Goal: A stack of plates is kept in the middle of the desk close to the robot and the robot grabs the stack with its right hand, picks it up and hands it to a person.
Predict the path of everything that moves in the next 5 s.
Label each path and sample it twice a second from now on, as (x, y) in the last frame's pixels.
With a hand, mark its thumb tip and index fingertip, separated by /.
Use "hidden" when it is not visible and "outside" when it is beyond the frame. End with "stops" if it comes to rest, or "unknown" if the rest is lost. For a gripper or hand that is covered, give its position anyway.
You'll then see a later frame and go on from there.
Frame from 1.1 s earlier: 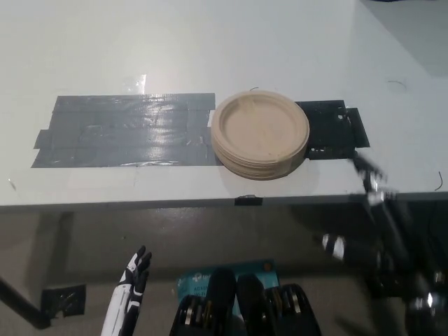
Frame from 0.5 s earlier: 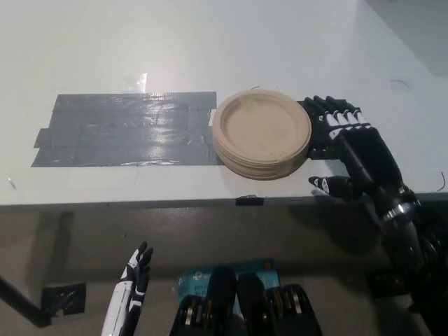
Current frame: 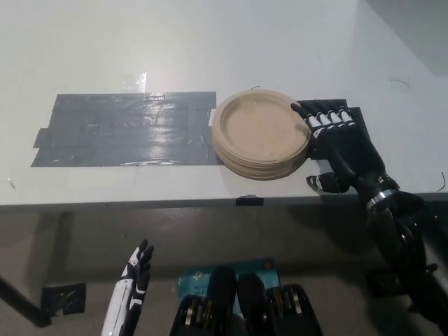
stack of beige plates: (261, 134) (261, 134) (261, 134) (259, 133) (252, 126) (251, 111) (253, 101) (252, 83) (248, 93) (234, 71) (230, 42)
right robot hand: (307, 179)/(292, 105) (302, 177)/(286, 112) (293, 178)/(275, 115) (285, 174)/(266, 119) (273, 166)/(251, 122) (259, 151)/(245, 118) (247, 140)/(244, 107) (247, 128)/(251, 90) (242, 130)/(247, 95) (227, 106)/(230, 72) (226, 119)/(222, 52)
human hand: outside outside outside outside outside outside outside outside (258, 35)/(199, 63) (234, 38)/(185, 50) (225, 15)/(193, 21)

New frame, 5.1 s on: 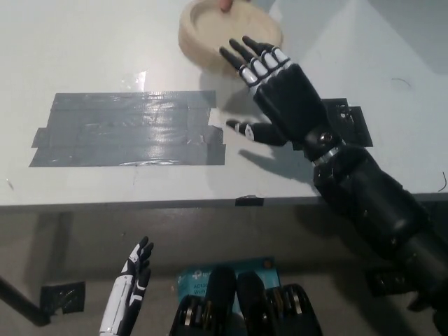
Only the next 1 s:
right robot hand: (227, 123)/(221, 49) (253, 155)/(259, 71) (314, 234)/(334, 165)

